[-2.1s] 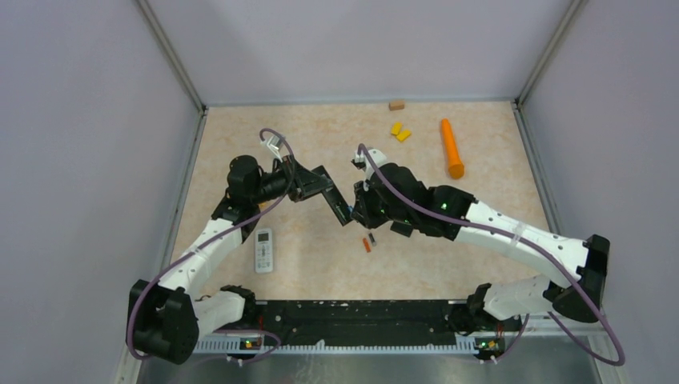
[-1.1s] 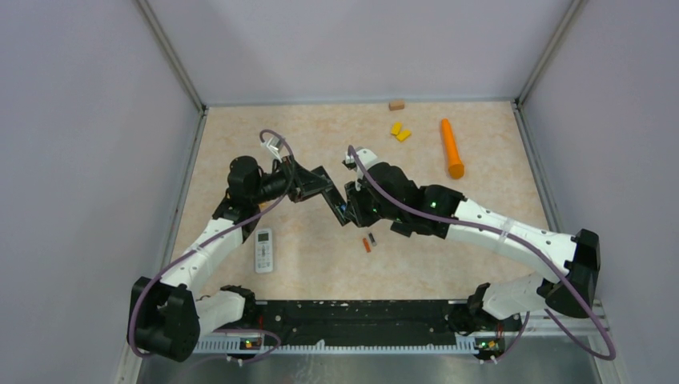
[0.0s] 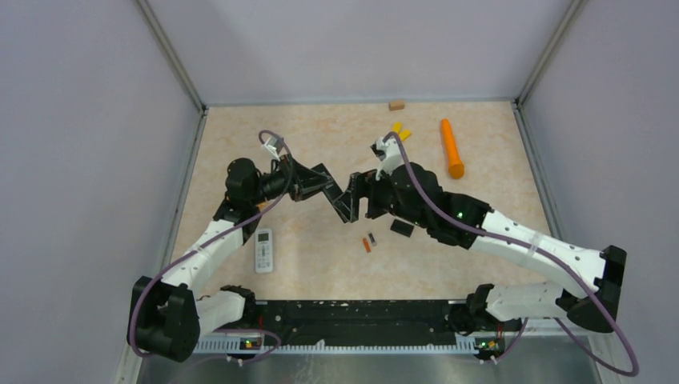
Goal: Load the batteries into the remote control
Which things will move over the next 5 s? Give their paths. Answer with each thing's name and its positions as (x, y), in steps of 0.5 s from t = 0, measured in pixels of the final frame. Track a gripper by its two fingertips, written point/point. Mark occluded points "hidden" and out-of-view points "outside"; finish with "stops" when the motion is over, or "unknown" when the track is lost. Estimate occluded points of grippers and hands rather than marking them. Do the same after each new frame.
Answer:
black remote control: (333, 193) (331, 182) (329, 175) (329, 173) (328, 174) (327, 174) (326, 174) (326, 175) (326, 176) (325, 182) (319, 190)
blue battery: hidden (344, 186) (342, 184) (340, 182) (340, 182) (338, 182) (338, 182) (338, 184) (338, 185) (340, 195) (333, 204)
robot's left gripper: (332, 180)/(333, 178) (330, 170)/(329, 167) (326, 160)/(324, 157) (325, 161)/(324, 158) (325, 162)/(323, 159) (325, 162)/(323, 159) (324, 162)/(323, 160) (324, 163)/(323, 160) (323, 163)/(322, 161) (322, 167)/(322, 166) (315, 179)/(316, 178)
robot's right gripper: (335, 201)/(361, 191) (345, 189)/(365, 188) (345, 175)/(355, 179) (348, 175)/(353, 178) (345, 176)/(353, 181) (341, 179)/(349, 184) (340, 179)/(346, 186) (341, 180)/(344, 183) (339, 180)/(341, 183) (346, 184)/(361, 183) (376, 198)/(403, 188)

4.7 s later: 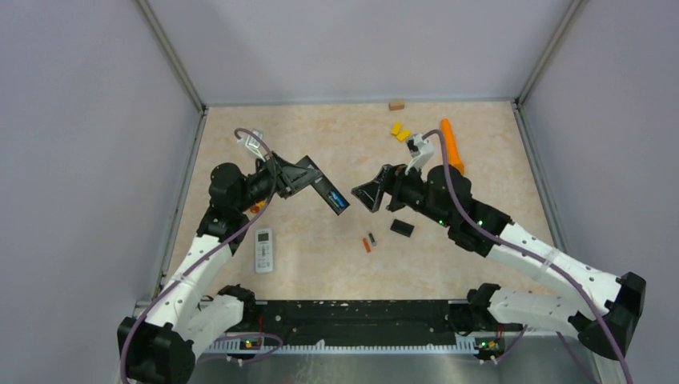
black remote control: (323, 186) (317, 194) (317, 199) (315, 198) (314, 195) stops
blue battery: (337, 199) (330, 208) (329, 213) (327, 213) hidden hidden hidden hidden hidden hidden hidden
robot's left gripper: (320, 172)/(320, 171) (313, 183)/(314, 181) (314, 189)/(316, 187) (311, 186)/(313, 184) (311, 187)/(313, 185) (306, 180)/(308, 179) stops
robot's right gripper: (354, 188)/(376, 182) (386, 221)/(409, 204) (399, 232)/(415, 214) (403, 239)/(415, 223) (406, 235)/(412, 226) (371, 209)/(378, 199) (331, 207)/(339, 198) (331, 212)/(340, 204) (325, 212)/(334, 203) stops

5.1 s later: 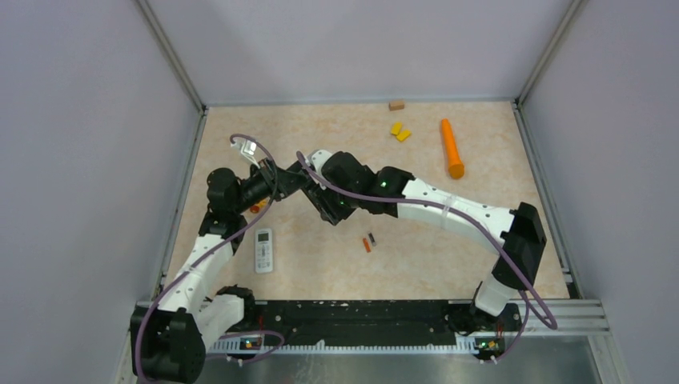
black battery cover: hidden hidden hidden hidden hidden (320, 214) (323, 209) (325, 203) (327, 200) (330, 205) (327, 214)
robot's right gripper: (324, 216)/(332, 207) (324, 216)/(333, 206) (325, 219)/(336, 208) (322, 218)/(334, 206) (316, 216)/(333, 200) (312, 215)/(336, 196) (331, 199)/(354, 197) (327, 192)/(336, 196) (318, 188)/(322, 189) (319, 186)/(334, 189) (326, 205)/(338, 193)

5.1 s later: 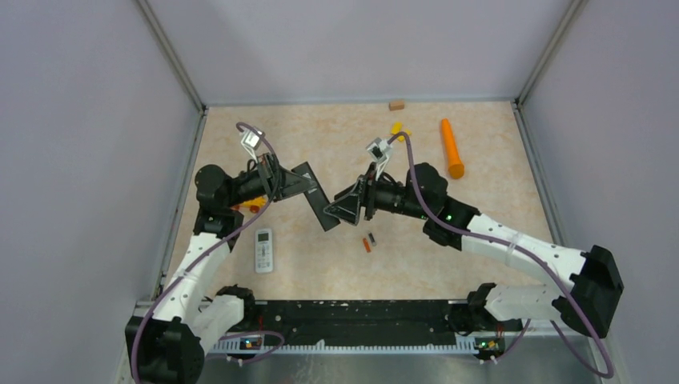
black remote control: (316, 196) (325, 190) (334, 184) (364, 178) (427, 186) (434, 194) stops
black battery cover: (327, 216) (334, 210) (341, 203) (359, 194) hidden hidden hidden hidden hidden hidden hidden
white remote control: (264, 250) (264, 250) (264, 250) (264, 250) (264, 250) (264, 250) (264, 250) (267, 250) (271, 249) (279, 245) (306, 215)
robot's left gripper: (316, 182)/(316, 181) (316, 185)/(316, 185) (316, 185)/(316, 186) (287, 178)/(304, 171) (267, 186)/(290, 176) (259, 193)/(284, 181) (249, 212)/(275, 196) (250, 246)/(273, 226) (260, 249)/(277, 238) (271, 243)/(285, 235) (307, 210)/(316, 202)
robot's right gripper: (324, 207)/(334, 197) (316, 205)/(318, 203) (313, 200)/(315, 198) (372, 178)/(376, 177) (432, 184)/(436, 184) (434, 197)/(438, 196) (410, 197)/(431, 196) (389, 194)/(414, 194) (387, 194)/(410, 194) (382, 196)/(404, 196) (332, 213)/(345, 213)

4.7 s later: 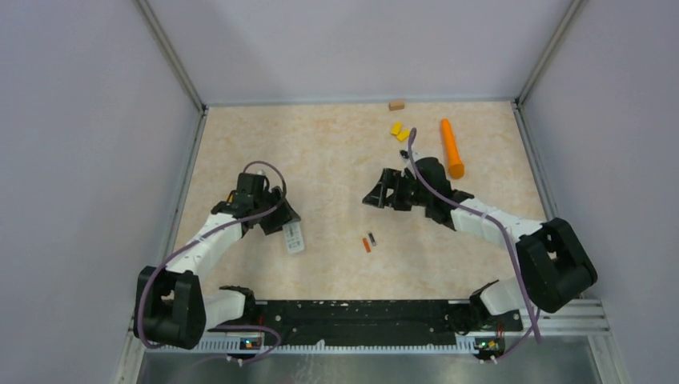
white remote control: (293, 231) (317, 201) (322, 189) (318, 186) (323, 191) (326, 199) (324, 203) (324, 204) (329, 192) stops
robot's left gripper: (286, 226)/(299, 219) (316, 193)/(323, 186) (322, 181)/(325, 173) (319, 182)/(325, 170) (305, 184)/(320, 172) (307, 191)/(322, 178) (323, 194)/(326, 192) (321, 195)/(325, 192) (330, 182)/(332, 181) stops
robot's right gripper: (363, 200)/(381, 202) (326, 209)/(334, 211) (315, 210)/(317, 213) (315, 209)/(315, 210) (319, 213)/(331, 206) (328, 219)/(340, 208) (330, 221)/(341, 208) (329, 228)/(349, 207) (343, 197)/(357, 197) (340, 193)/(341, 193) (342, 197)/(342, 196)

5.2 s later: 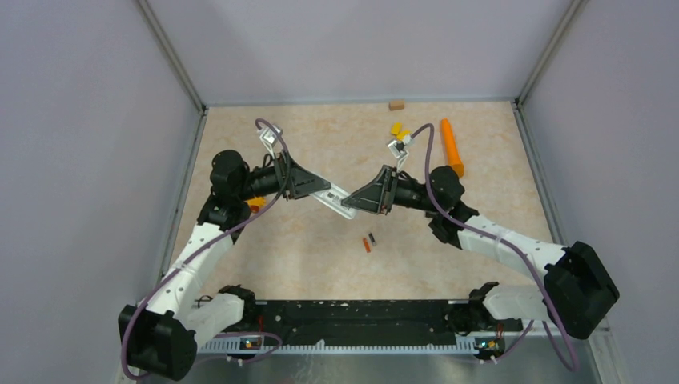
robot's left gripper: (328, 185)/(329, 182) (328, 188)/(329, 187) (324, 189)/(326, 188) (319, 197)/(323, 195) (319, 196)/(322, 194) (319, 200)/(322, 198) (319, 199)/(322, 197) stops
robot's right gripper: (343, 200)/(344, 198) (346, 200)/(346, 200) (355, 187)/(363, 189) (343, 197)/(348, 200) (344, 204)/(348, 206) (342, 210)/(343, 211) (342, 209)/(344, 211) (341, 206)/(341, 207) stops

